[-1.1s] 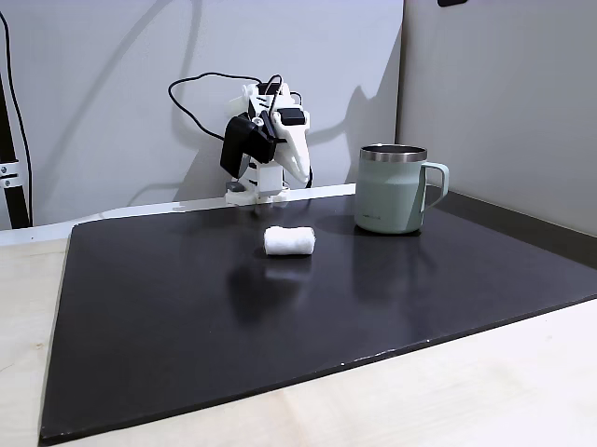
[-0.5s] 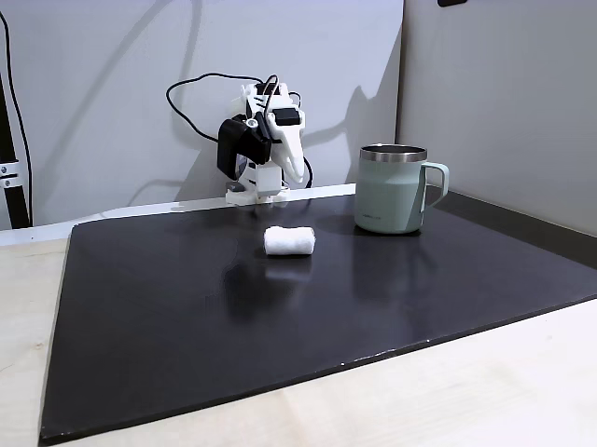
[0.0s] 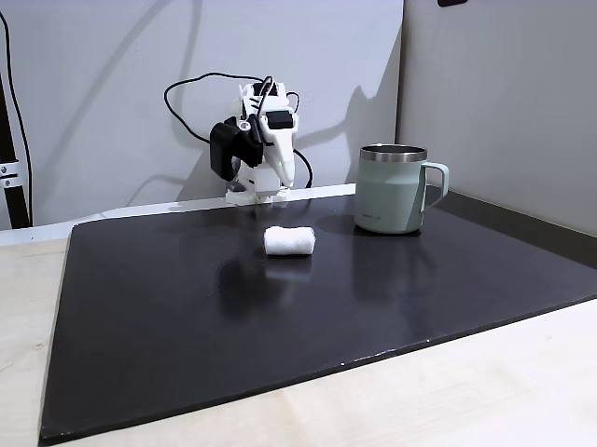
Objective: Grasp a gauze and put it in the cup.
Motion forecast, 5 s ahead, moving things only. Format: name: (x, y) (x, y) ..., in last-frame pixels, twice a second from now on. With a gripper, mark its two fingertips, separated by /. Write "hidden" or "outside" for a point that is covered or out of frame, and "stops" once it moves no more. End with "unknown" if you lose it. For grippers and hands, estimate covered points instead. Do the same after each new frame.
white gauze roll: (289, 241) (289, 241) (289, 241) (289, 241) (289, 241) (289, 240) (288, 238) (288, 214) (318, 178) (354, 140) (385, 112)
white robot gripper: (290, 186)/(286, 185) (306, 158)/(301, 156) (307, 154)/(302, 152) (285, 184)/(289, 178) (278, 229)/(284, 219) (283, 250)/(286, 238) (288, 254)/(287, 243) (288, 228)/(287, 218) (321, 191)/(315, 184) (362, 152)/(349, 147) (396, 122)/(377, 120)

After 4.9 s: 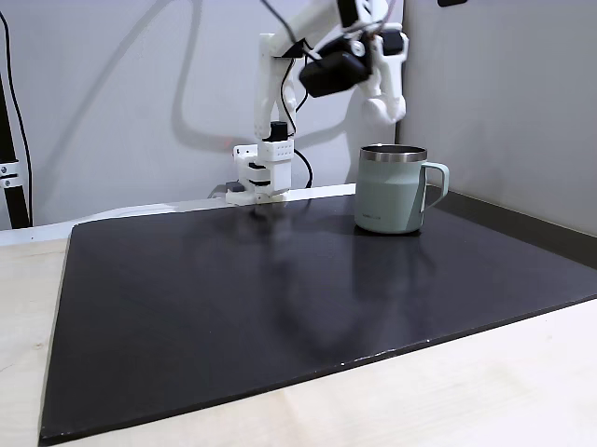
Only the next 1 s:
white gauze roll: (383, 110) (390, 123) (386, 127)
white robot gripper: (395, 120)/(376, 117) (402, 131)/(382, 129) (399, 136)/(378, 132)

